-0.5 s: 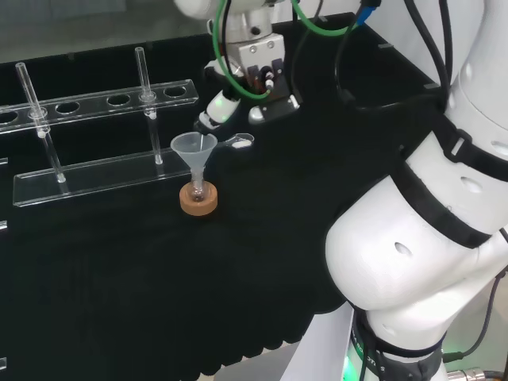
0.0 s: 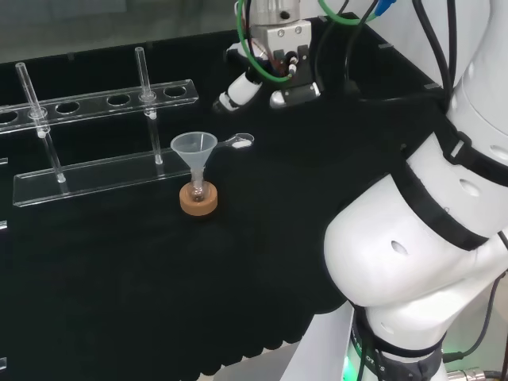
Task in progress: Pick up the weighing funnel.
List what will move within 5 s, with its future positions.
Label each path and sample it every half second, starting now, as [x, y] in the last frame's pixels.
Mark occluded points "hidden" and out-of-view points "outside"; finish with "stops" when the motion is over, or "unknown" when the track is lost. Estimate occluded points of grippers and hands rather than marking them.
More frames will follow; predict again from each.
robot's hand: [232, 85] [241, 84] [252, 92] [246, 102] [242, 115] [240, 132] [242, 137] [244, 138] [244, 140] [241, 141] [238, 141]

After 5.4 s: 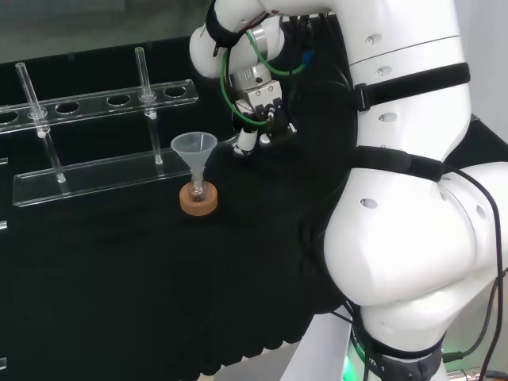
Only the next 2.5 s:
clear glass weighing funnel with white powder: [237, 142] [237, 142] [237, 142] [237, 142] [238, 139] [240, 127]
robot's hand: [240, 144] [241, 146] [242, 147] [244, 148] [247, 143] [251, 125]

